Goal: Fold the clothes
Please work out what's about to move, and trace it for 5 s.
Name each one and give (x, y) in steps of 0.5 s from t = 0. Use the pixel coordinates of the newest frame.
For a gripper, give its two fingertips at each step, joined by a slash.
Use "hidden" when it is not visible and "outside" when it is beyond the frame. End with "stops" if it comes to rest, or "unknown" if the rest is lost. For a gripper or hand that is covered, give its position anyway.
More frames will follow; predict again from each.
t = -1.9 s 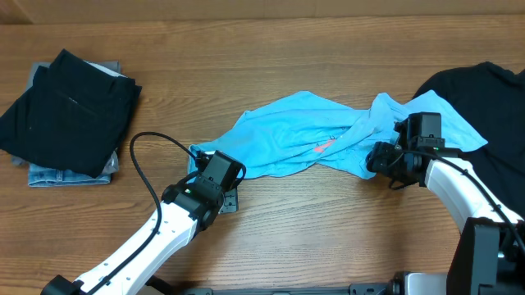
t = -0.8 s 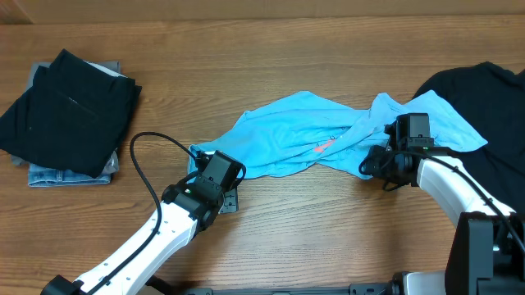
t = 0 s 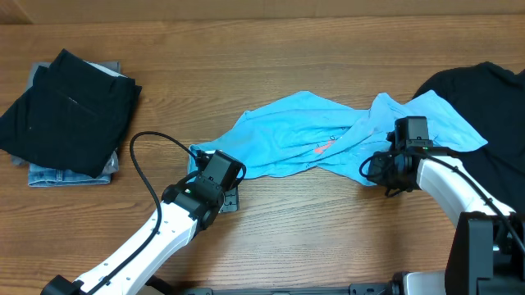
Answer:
light blue t-shirt: (340, 138) (340, 138) (340, 138) (340, 138) (340, 138) (340, 138) (340, 138) (340, 138) (340, 138) (329, 137) (305, 138)
robot's left gripper: (204, 194)/(229, 191) (190, 176)/(217, 171) (184, 180)/(202, 172) (184, 186)/(199, 175) (189, 185)/(202, 177) (185, 188)/(200, 179) (188, 188)/(197, 184) (190, 187)/(196, 184) (192, 189)/(192, 188) (170, 141)/(171, 141) (129, 118)/(129, 118)
robot's right gripper: (378, 177)/(378, 177) (380, 177)/(381, 177) (381, 177)/(381, 177) (380, 177)/(381, 177) (380, 177)/(382, 178) (380, 177)/(382, 178) (379, 176)/(383, 178) (379, 176)/(383, 178) (381, 176)/(381, 176) (393, 151)/(393, 151) (448, 117)/(448, 117)

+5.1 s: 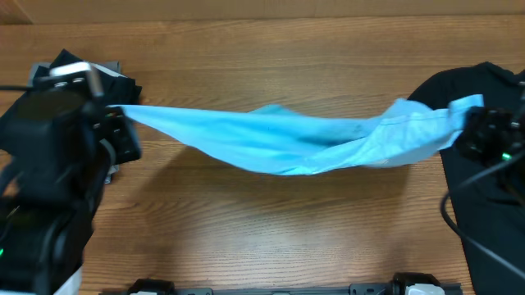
light blue t-shirt: (300, 138) (254, 160) (238, 184) (299, 200) (279, 229) (275, 216) (282, 175) (289, 135) (292, 119) stops
robot's left gripper: (109, 114)/(109, 114) (19, 117)/(19, 117) outside outside outside (23, 103)/(23, 103) (124, 7)/(124, 7) (137, 38)/(162, 32) (144, 48)/(170, 44) (171, 81)/(171, 81) (171, 82)/(181, 80)
robot's right gripper: (465, 115)/(465, 115) (513, 89)/(513, 89) outside outside outside outside outside outside (373, 19)/(408, 30) (441, 60)/(442, 60) (426, 97)/(426, 97)

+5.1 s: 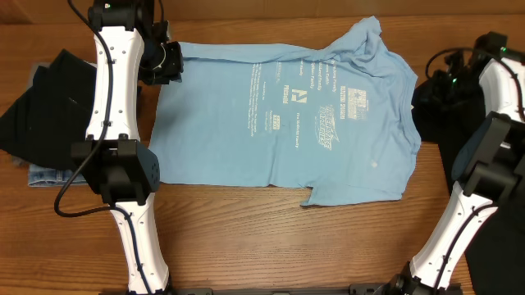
black t-shirt: (484, 156) (486, 160) (496, 182) stops
robot's left gripper: (170, 83)/(181, 80) (168, 81)/(179, 79) (165, 78)/(180, 75) (164, 83)/(179, 80) (160, 79)/(176, 77) (154, 152)/(197, 146) (186, 157)/(202, 154) (187, 162)/(188, 162) (187, 166)/(187, 166) (184, 172)/(184, 172) (183, 175)/(183, 175)
robot's right gripper: (422, 102)/(422, 102) (443, 110)/(443, 110) (505, 133)/(505, 133) (523, 46)/outside (416, 60)/(438, 71) (387, 130)/(408, 138) (378, 174)/(378, 174) (372, 183)/(372, 183) (373, 186)/(374, 186) (380, 186)/(380, 186) (379, 186)/(380, 186)

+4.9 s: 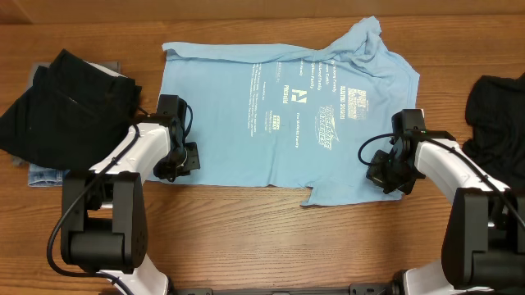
light blue t-shirt: (292, 119) (309, 131) (313, 134) stops
robot's left gripper: (183, 173)/(183, 173) (179, 187)/(179, 187) (175, 196)/(175, 196) (161, 138)/(162, 138) (144, 173)/(181, 162) (141, 174)/(184, 160) (141, 173)/(184, 160) (141, 174)/(184, 160) (141, 173)/(184, 160) (142, 140)/(184, 126) (146, 117)/(186, 104)
robot's right gripper: (378, 184)/(378, 184) (408, 203)/(408, 203) (410, 203)/(410, 203) (421, 168)/(422, 168) (424, 168)/(424, 168) (442, 188)/(455, 205) (419, 204)/(442, 238) (417, 194)/(417, 194) (406, 166)/(430, 198) stops

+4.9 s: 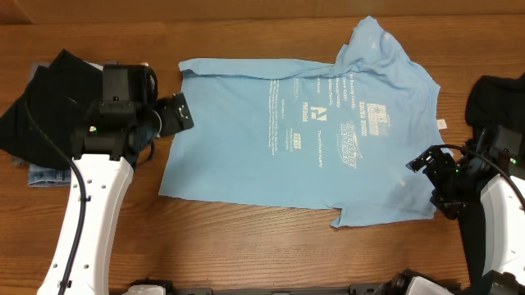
robot's left gripper: (147, 121)/(185, 108) (145, 131)/(186, 117) (155, 160)/(194, 148) (176, 160)/(213, 151) (174, 161)/(212, 153) (173, 162)/(211, 154) (172, 163)/(211, 155) (168, 164)/(207, 156) stops
robot's right gripper: (406, 166)/(430, 198) (406, 166)/(430, 198) (406, 165)/(430, 197) (403, 195)/(407, 199) (420, 206)/(420, 206) (418, 209)/(426, 224) (410, 214)/(424, 237) (409, 216)/(417, 230) (415, 222)/(415, 222) (413, 205)/(422, 220) (411, 209)/(419, 222)

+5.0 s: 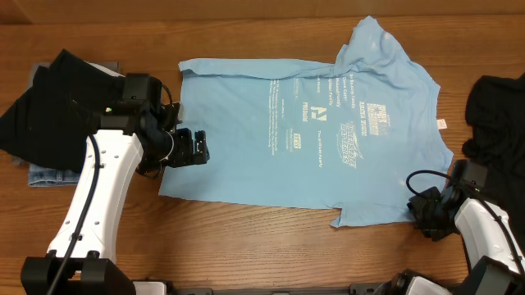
robot's left gripper: (168, 164)/(207, 156) (167, 164)/(206, 156) (166, 164)/(206, 156) (166, 160)/(205, 153) (173, 170)/(203, 161) (158, 191)/(186, 178) (167, 200)/(182, 193) (175, 200)/(180, 197) (178, 203)/(178, 203) (173, 208)/(173, 208) (167, 192)/(167, 192)
robot's right gripper: (411, 209)/(419, 222) (411, 204)/(422, 222) (415, 205)/(419, 212) (427, 199)/(427, 199) (431, 193)/(431, 193) (430, 192)/(430, 192) (430, 190)/(430, 190) (430, 189)/(430, 189) (428, 191)/(428, 192) (427, 198)/(427, 198) (431, 190)/(432, 190)

